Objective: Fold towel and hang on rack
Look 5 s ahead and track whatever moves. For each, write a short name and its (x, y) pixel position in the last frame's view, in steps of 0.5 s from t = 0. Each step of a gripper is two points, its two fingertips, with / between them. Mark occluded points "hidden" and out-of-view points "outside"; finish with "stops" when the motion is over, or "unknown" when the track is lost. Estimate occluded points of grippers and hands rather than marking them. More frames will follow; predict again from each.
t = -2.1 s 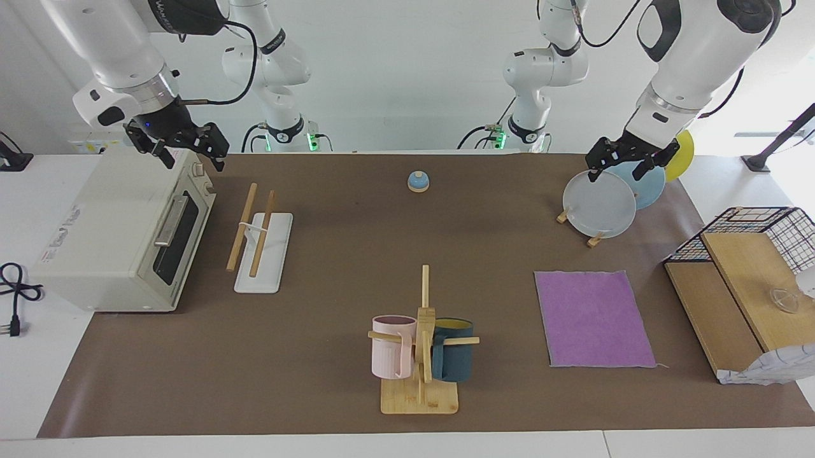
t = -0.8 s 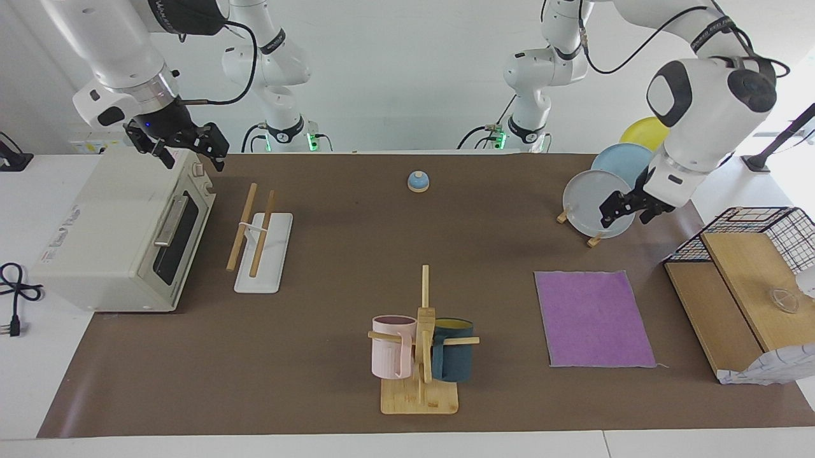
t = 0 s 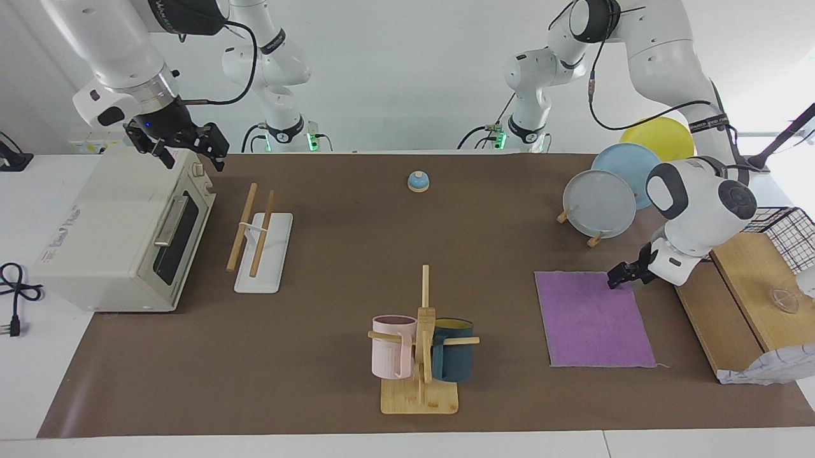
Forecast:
purple and grey towel: (593, 318) (593, 318) (593, 318) (593, 318) (593, 319) (590, 320) (579, 319) (568, 317) stops
robot's left gripper: (613, 287)/(644, 282) (620, 285)/(644, 280) (627, 284)/(632, 283) (629, 283)/(630, 283) (630, 284)/(630, 284) (621, 283)/(622, 283) (571, 276)/(572, 276) (550, 273)/(553, 273) (561, 265)/(593, 267) (578, 279)/(611, 282) (564, 289)/(594, 294)

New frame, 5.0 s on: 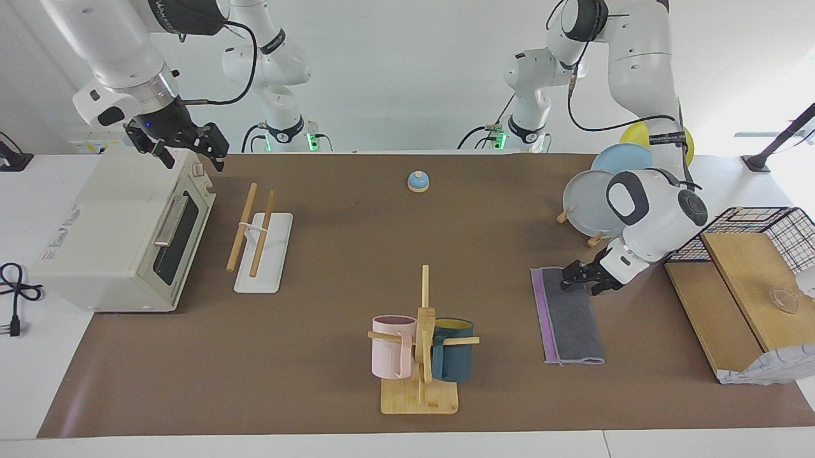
purple and grey towel: (567, 316) (567, 316) (567, 316) (567, 316) (567, 316) (570, 314) (572, 314) (573, 285) (512, 242) (443, 213) (411, 200)
robot's left gripper: (565, 289)/(594, 294) (568, 298)/(596, 304) (567, 294)/(594, 301) (568, 294)/(593, 301) (569, 295)/(586, 299) (575, 295)/(578, 295) (579, 293)/(580, 294) (571, 271)/(573, 270) (514, 233)/(514, 232) (462, 201)/(461, 200) (423, 190)/(422, 188)
robot's right gripper: (173, 165)/(219, 168) (173, 165)/(219, 168) (173, 165)/(219, 168) (173, 165)/(219, 168) (173, 165)/(219, 168) (173, 165)/(219, 167) (173, 165)/(219, 167) (173, 165)/(219, 167) (173, 165)/(219, 167) (196, 165)/(241, 162) (278, 152)/(314, 157)

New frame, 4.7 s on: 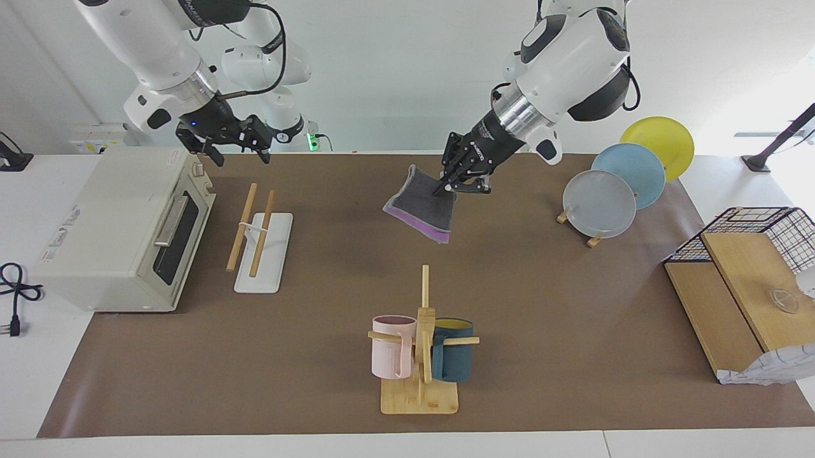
purple and grey towel: (422, 205) (406, 198) (399, 193) (393, 188) (392, 187) (392, 187) (392, 187) (391, 186) (386, 194) (365, 204) (323, 214)
robot's left gripper: (438, 194)/(437, 193) (420, 186)/(419, 184) (405, 180)/(404, 178) (404, 175)/(403, 173) (404, 173)/(403, 171) (404, 173)/(403, 171) (404, 173)/(403, 171) (402, 171)/(401, 170) (399, 171)/(394, 161) (437, 192)/(424, 164) (511, 215)/(507, 192)
robot's right gripper: (223, 163)/(266, 160) (290, 149)/(322, 158) (312, 151)/(330, 167) (345, 163)/(357, 182) (353, 159)/(366, 179) (369, 161)/(378, 176) (372, 166)/(380, 179) (387, 175)/(387, 176) (386, 175)/(387, 175) (369, 181)/(370, 182) (318, 191)/(319, 191)

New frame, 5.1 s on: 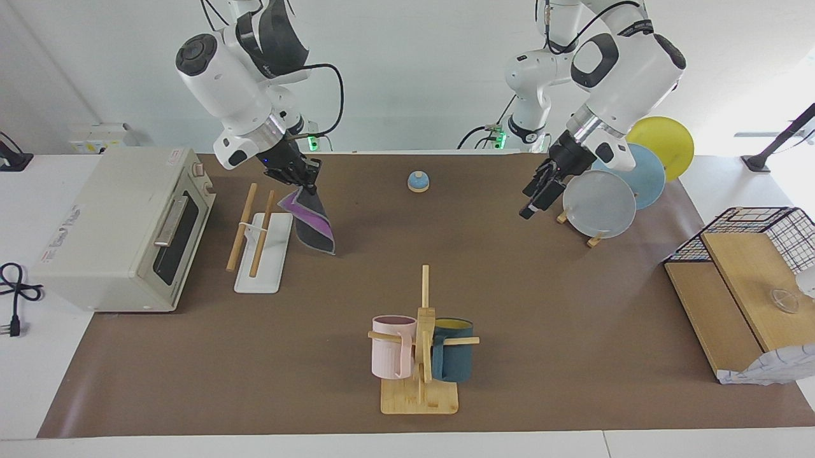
purple and grey towel: (309, 219) (275, 215) (259, 216) (250, 216) (247, 216) (246, 215) (253, 218) (260, 221) stops
robot's left gripper: (524, 216)/(526, 196) (565, 207)/(592, 195) (596, 186)/(637, 180) (595, 178)/(638, 176) (596, 178)/(639, 177) (596, 178)/(640, 176) (592, 177)/(634, 177) (593, 177)/(635, 177) (597, 177)/(640, 176) stops
robot's right gripper: (312, 192)/(313, 192) (271, 198)/(271, 198) (245, 200)/(246, 200) (229, 200)/(230, 200) (223, 200)/(224, 199) (222, 198)/(223, 198) (216, 198)/(228, 197) (193, 195)/(233, 189) (187, 179)/(230, 172) (187, 161)/(230, 157) (190, 165)/(235, 161)

